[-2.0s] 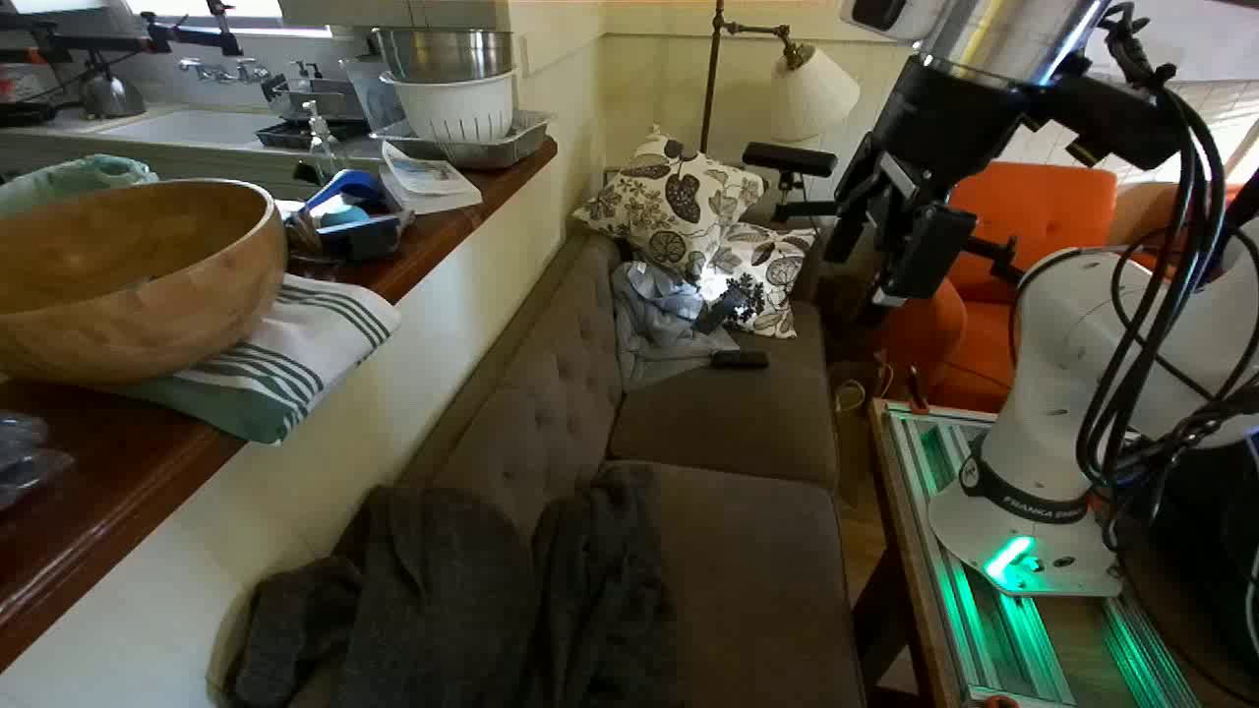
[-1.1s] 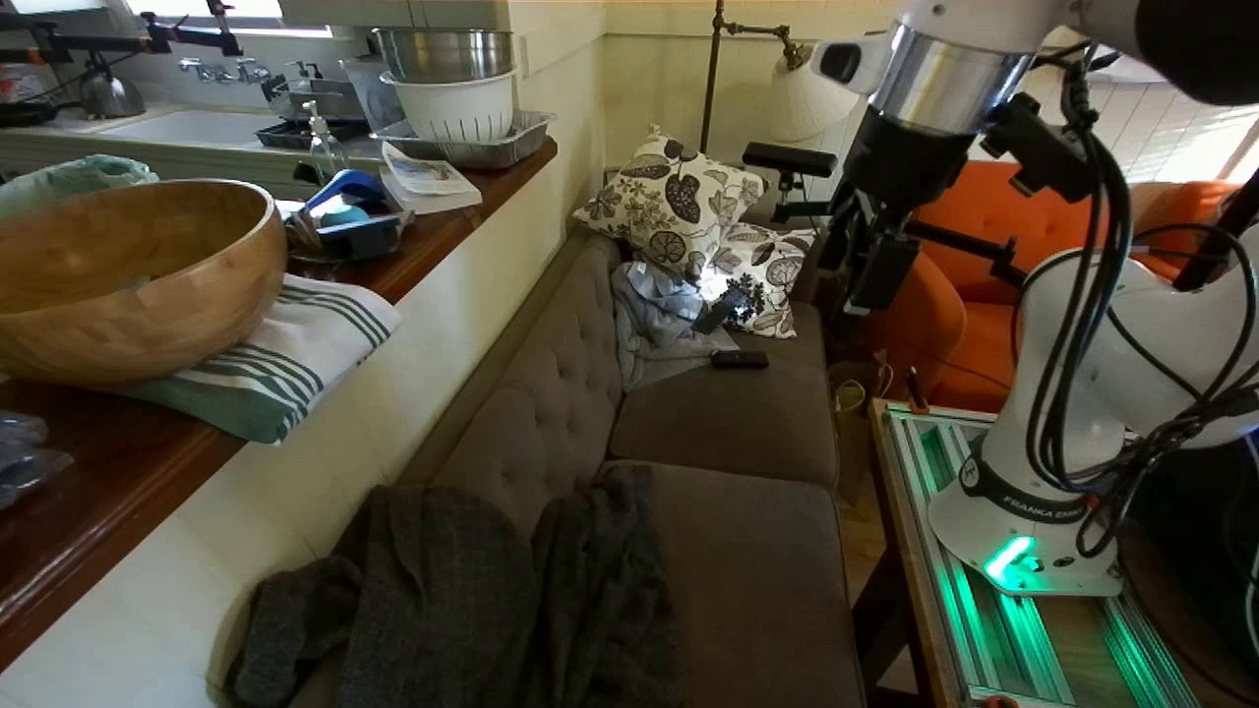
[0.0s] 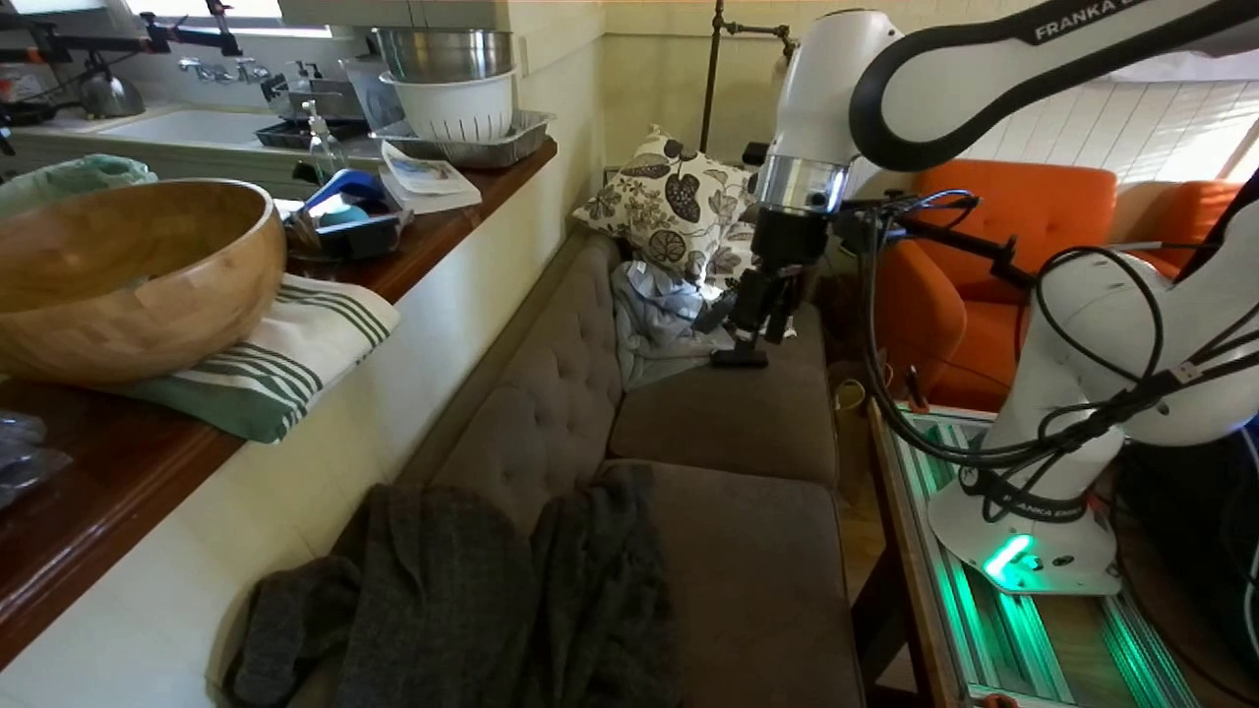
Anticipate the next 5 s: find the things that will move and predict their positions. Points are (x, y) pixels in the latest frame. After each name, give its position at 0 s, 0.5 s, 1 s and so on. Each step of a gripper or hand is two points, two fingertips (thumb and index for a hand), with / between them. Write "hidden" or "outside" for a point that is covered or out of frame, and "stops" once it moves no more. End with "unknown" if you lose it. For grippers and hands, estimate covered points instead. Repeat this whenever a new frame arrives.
human hand: outside (1239, 94)/(1222, 110) outside outside outside outside outside outside outside outside (1237, 69)/(1224, 88)
gripper: (773, 341)/(745, 357) (733, 358)/(694, 377) (712, 385)/(661, 397) (621, 445)/(563, 456) (601, 456)/(543, 471) (548, 479)/(490, 492) (470, 538)/(410, 566) (460, 561)/(405, 593) (438, 571)/(406, 589) (412, 576)/(409, 578) (431, 591)/(430, 593)

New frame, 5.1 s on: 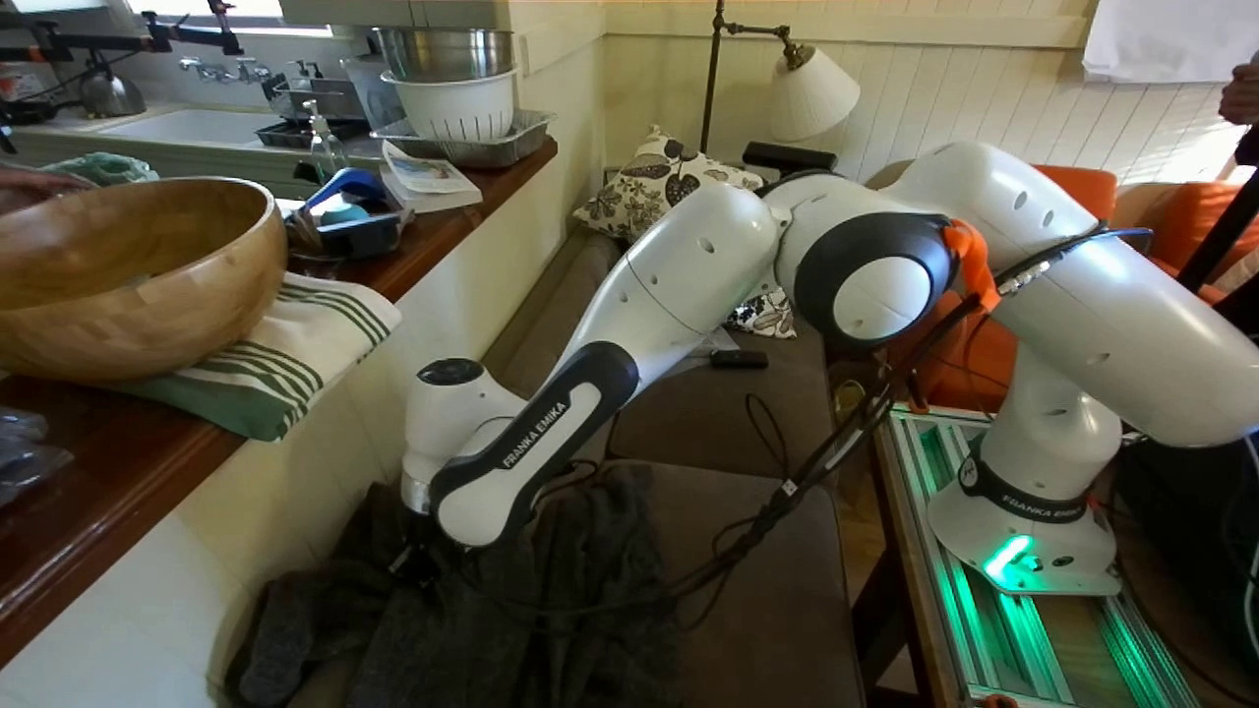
dark grey garment: (474, 600) (479, 598) (492, 600) (499, 597) (542, 579) (618, 553) (654, 535) (656, 532) (663, 516) (664, 514) (654, 540)
human hand: (1237, 69)/(1224, 88) (1234, 34)/(1218, 53) (1208, 37)/(1190, 53) outside outside outside outside outside outside outside outside
gripper: (432, 588)/(430, 589) (450, 526)/(448, 527) (530, 472)/(528, 472) (535, 470)/(534, 470) (643, 410)/(641, 410) (745, 336)/(744, 335) (768, 310)/(767, 309) (761, 299)/(760, 298) (756, 256)/(755, 255) (693, 281)/(692, 280) (616, 362)/(615, 361)

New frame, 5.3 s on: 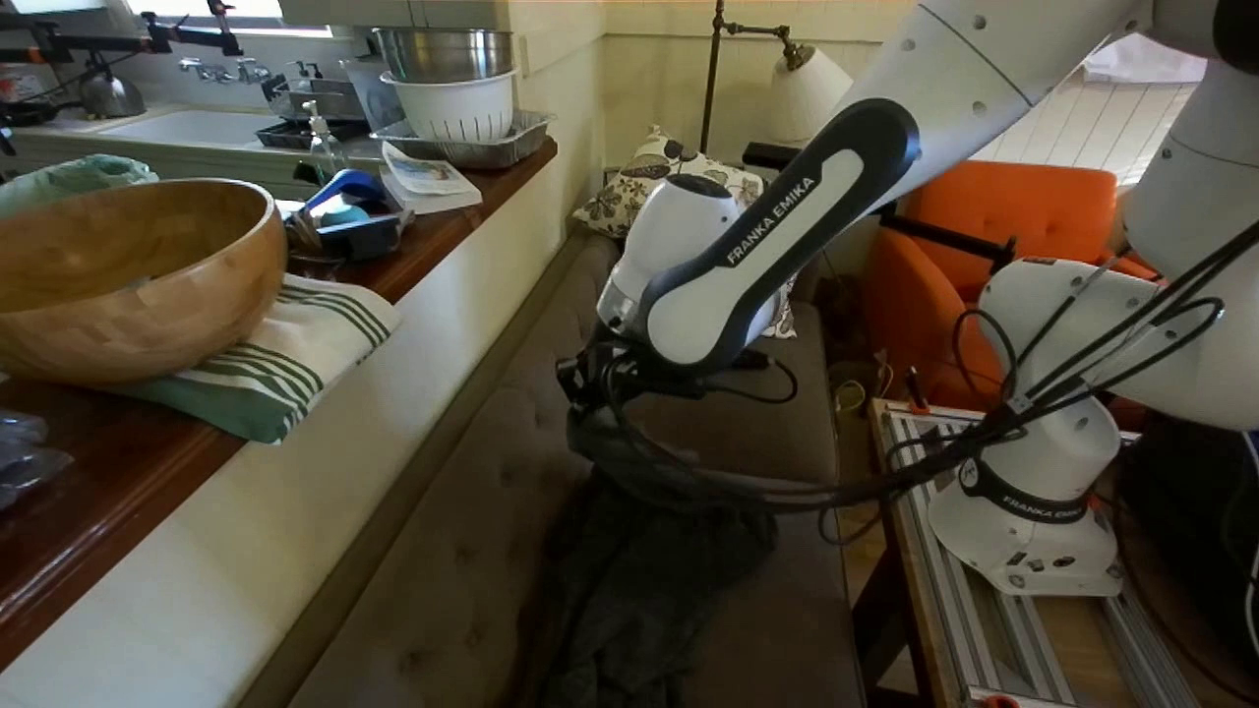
dark grey garment: (647, 557) (639, 592) stops
human hand: outside outside outside outside outside outside outside (1151, 217)/(1140, 234) (1141, 237)/(1129, 252) (1138, 243)/(1126, 257) outside
gripper: (581, 420)/(579, 419) (556, 519)/(554, 520) (591, 517)/(568, 530) (654, 430)/(612, 449) (691, 398)/(657, 419) (677, 391)/(647, 414) (650, 408)/(622, 433) (635, 471)/(606, 493) (655, 472)/(626, 491) (622, 482)/(593, 503) (642, 491)/(613, 511)

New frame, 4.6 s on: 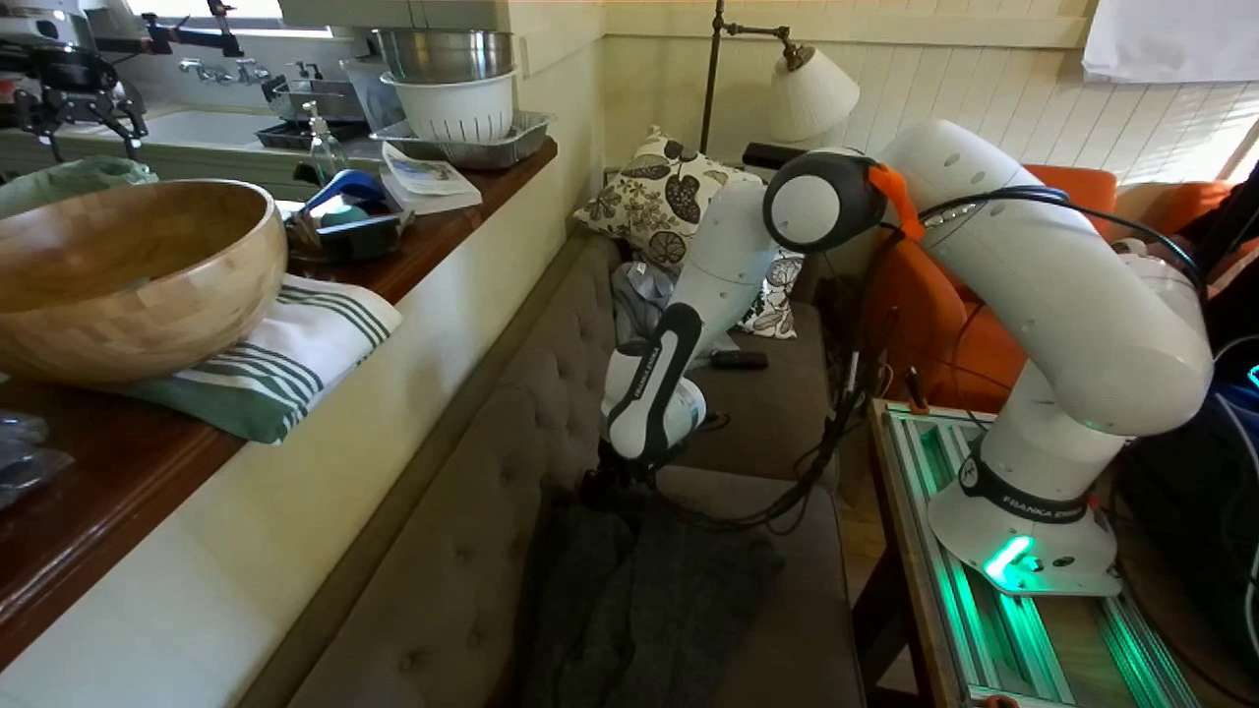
dark grey garment: (635, 596) (635, 597) (635, 598) (635, 598) (637, 586) (643, 558) (625, 565) (609, 576) (594, 589) (590, 606) (591, 621)
human hand: (1137, 244)/(1125, 258) outside outside (1106, 207)/(1094, 220) (1070, 88)/(1051, 102) (1144, 103)/(1122, 119) outside outside outside (1218, 140)/(1198, 155) outside
gripper: (624, 487)/(595, 508) (647, 491)/(619, 511) (627, 507)/(613, 519) (622, 514)/(619, 517) (648, 456)/(645, 457) (671, 376)/(668, 376) (591, 396)/(589, 397) (508, 505)/(506, 508) (490, 554)/(489, 558) (531, 643)/(531, 647) outside

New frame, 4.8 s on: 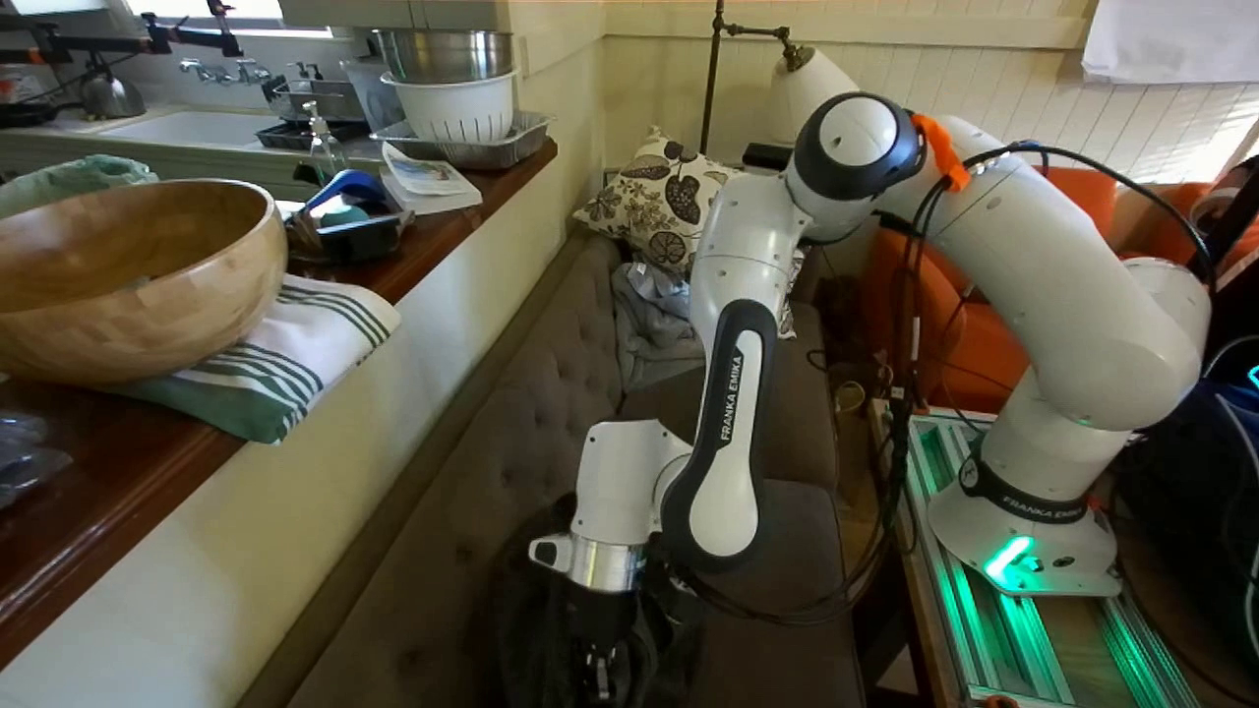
human hand: outside (1174, 130)/(1153, 147) (1162, 98)/(1144, 114) (1149, 64)/(1135, 78) (1141, 43)/(1129, 57) outside (1184, 205)/(1168, 220) (1185, 191)/(1168, 207) outside (1163, 252)/(1149, 265) (1159, 246)/(1145, 260)
gripper: outside outside (587, 703)/outside (598, 641)/(597, 691) (670, 551)/(659, 592) (684, 521)/(668, 558) (649, 537)/(633, 572) (659, 541)/(639, 572) (662, 517)/(643, 548) (632, 547)/(616, 586) (645, 573)/(624, 607)

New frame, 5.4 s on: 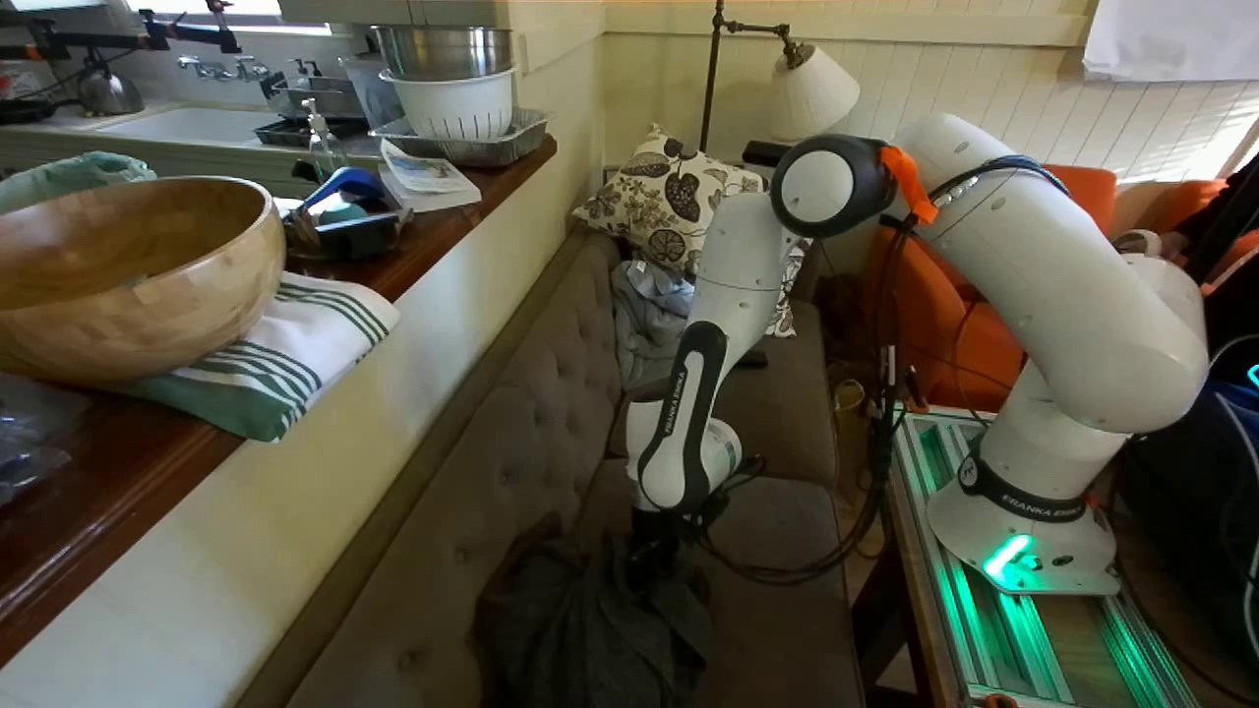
dark grey garment: (590, 629) (589, 619) (595, 602) (616, 569) (617, 562) (599, 598) (592, 622) stops
human hand: (1155, 238)/(1139, 252) (1110, 153)/(1092, 167) (1073, 66)/(1055, 80) (1062, 6)/(1047, 18) outside outside outside (1180, 212)/(1165, 230) (1140, 214)/(1124, 227) (1151, 244)/(1137, 256) outside
gripper: (667, 579)/(648, 602) (640, 573)/(632, 578) (642, 493)/(640, 493) (700, 408)/(697, 407) (668, 403)/(665, 403) (589, 520)/(587, 522) (530, 663)/(528, 666) (574, 670)/(572, 686) (622, 535)/(611, 554) (643, 520)/(630, 549) (604, 550)/(587, 582)

